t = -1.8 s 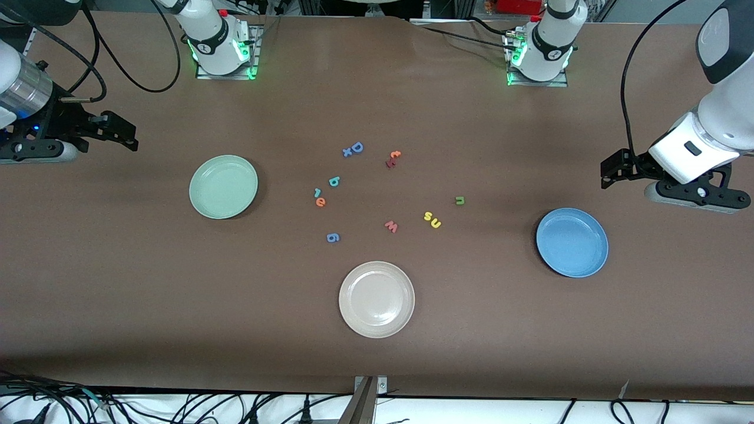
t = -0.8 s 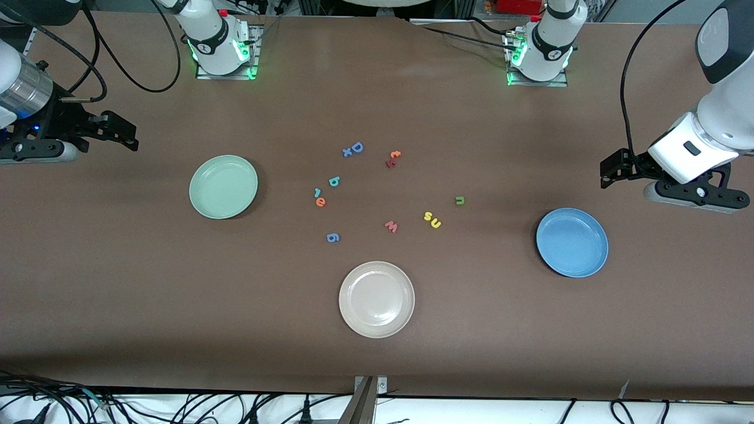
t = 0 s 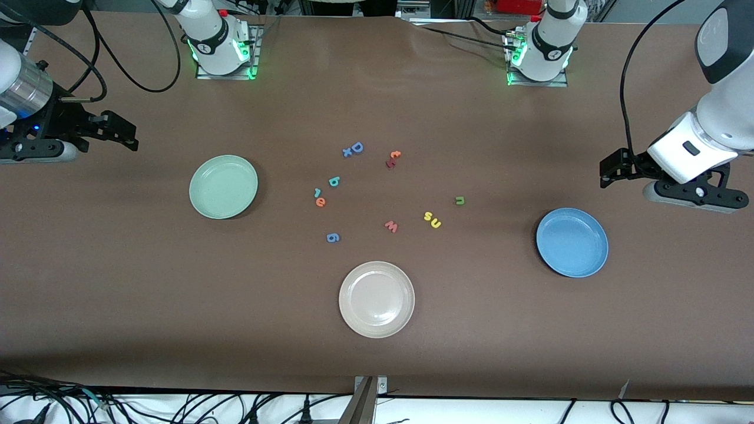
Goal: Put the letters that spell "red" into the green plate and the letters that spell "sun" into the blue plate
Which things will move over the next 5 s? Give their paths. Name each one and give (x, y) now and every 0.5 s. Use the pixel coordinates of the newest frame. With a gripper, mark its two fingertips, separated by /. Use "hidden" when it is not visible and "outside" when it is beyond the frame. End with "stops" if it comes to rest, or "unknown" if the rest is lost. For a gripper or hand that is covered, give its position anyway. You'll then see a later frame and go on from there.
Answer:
robot's right gripper: (91, 148)/(135, 147) (90, 148)/(135, 147) (90, 148)/(135, 147) (90, 148)/(135, 147) (90, 148)/(135, 147) (90, 148)/(135, 147) (90, 148)/(135, 147) (90, 148)/(135, 147) (92, 146)/(136, 145) (112, 143)/(155, 141) (203, 165)/(241, 155)

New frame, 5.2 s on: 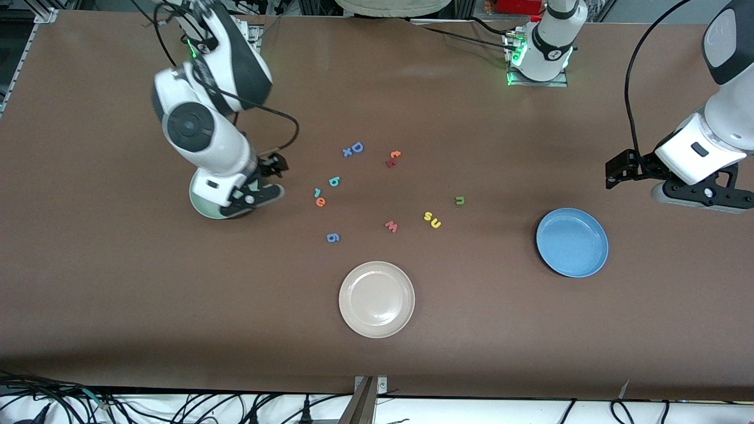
robot's left gripper: (609, 184)/(655, 191) (578, 188)/(620, 196) (529, 191)/(567, 193) (496, 198)/(529, 195) (465, 201)/(495, 197) (453, 200)/(480, 196) (447, 199)/(472, 195) (448, 199)/(471, 195) (451, 199)/(463, 197) (454, 201)/(463, 199) (492, 212)/(501, 211)
robot's right gripper: (241, 187)/(275, 174) (302, 203)/(332, 192) (303, 208)/(327, 200) (304, 206)/(323, 199) (306, 206)/(325, 200) (311, 206)/(326, 201) (315, 205)/(323, 202) (284, 214)/(292, 210) (226, 213)/(235, 209) (220, 202)/(228, 198) (214, 197)/(232, 191)

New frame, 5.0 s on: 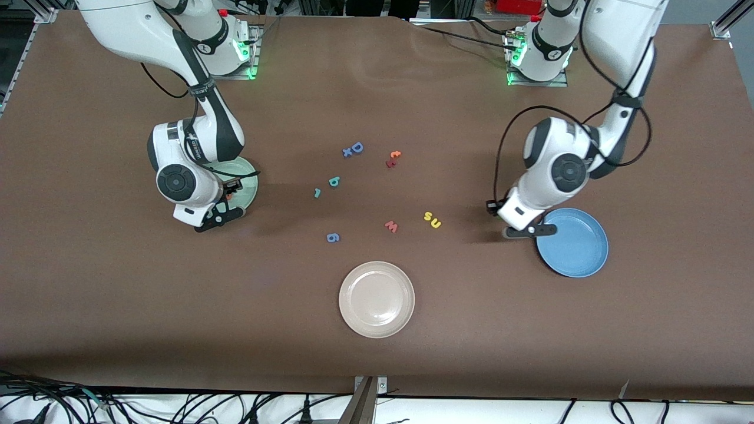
robot's left gripper: (493, 212)/(503, 211) (543, 220)/(553, 222) (563, 232)/(574, 234) (557, 237)/(573, 242) (549, 238)/(579, 243) (497, 231)/(524, 226) (471, 227)/(493, 212) (457, 228)/(471, 206) (437, 226)/(453, 205) (433, 227)/(449, 207) (431, 229)/(447, 208)
robot's right gripper: (213, 198)/(232, 190) (228, 192)/(260, 187) (277, 172)/(307, 180) (311, 175)/(334, 190) (322, 179)/(339, 192) (326, 179)/(339, 189) (331, 181)/(337, 186) (318, 179)/(326, 184) (277, 180)/(286, 183) (235, 175)/(245, 177) (231, 174)/(240, 176)

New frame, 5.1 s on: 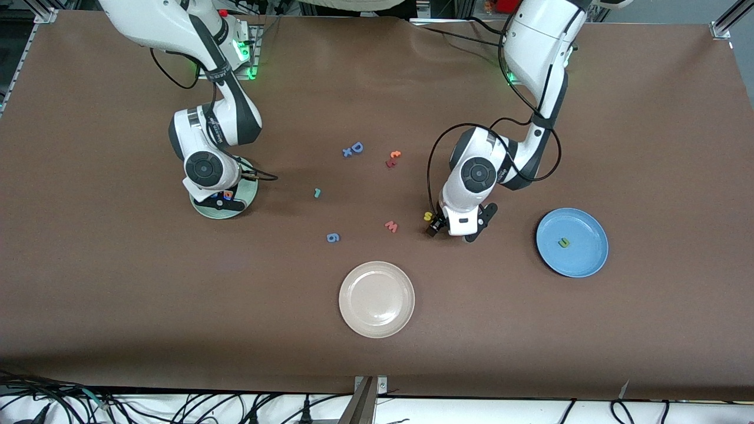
robot's left gripper: (431, 229)/(447, 209) (430, 230)/(446, 210) (428, 229)/(444, 210) (426, 229)/(442, 210) (427, 230)/(443, 211) (428, 229)/(439, 215) (431, 226)/(437, 220) (443, 232)/(449, 226) (490, 232)/(499, 230) (553, 240)/(563, 242) (559, 239)/(568, 242)
robot's right gripper: (231, 173)/(240, 175) (225, 173)/(242, 176) (234, 172)/(261, 176) (276, 172)/(294, 175) (299, 183)/(315, 186) (306, 192)/(321, 196) (310, 192)/(323, 196) (314, 193)/(319, 195) (290, 194)/(296, 195) (223, 192)/(229, 192) (207, 182)/(213, 182)

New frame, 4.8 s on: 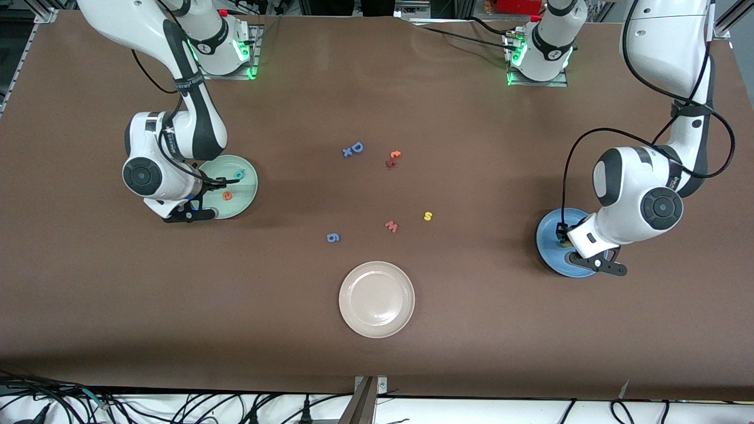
robot's left gripper: (562, 239)/(572, 242) (557, 243)/(566, 246) (554, 245)/(567, 249) (533, 239)/(563, 247) (476, 223)/(506, 220) (438, 209)/(469, 211) (423, 210)/(451, 216) (418, 210)/(444, 217) (417, 212)/(441, 218) (422, 217)/(430, 220) (422, 217)/(428, 219)
robot's right gripper: (209, 187)/(214, 186) (204, 180)/(216, 179) (192, 182)/(223, 178) (168, 169)/(205, 163) (122, 160)/(164, 155) (80, 146)/(126, 140) (77, 131)/(122, 129) (78, 142)/(125, 139) (73, 138)/(120, 136) (69, 138)/(116, 137) (68, 142)/(115, 140)

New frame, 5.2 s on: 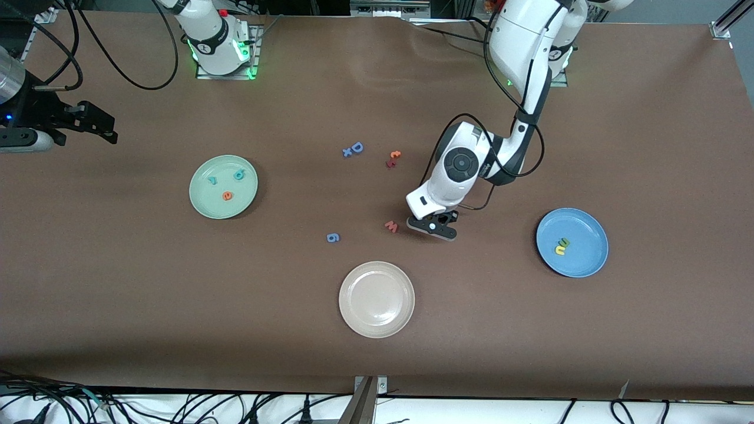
robot's left gripper: (423, 218)/(430, 220) (474, 241)/(480, 244) (536, 254)/(542, 258) (565, 254)/(571, 259) (558, 246)/(578, 262) (550, 224)/(582, 238) (570, 187)/(610, 199) (586, 175)/(629, 183) (602, 168)/(648, 173) (606, 168)/(653, 173) (611, 166)/(659, 171)

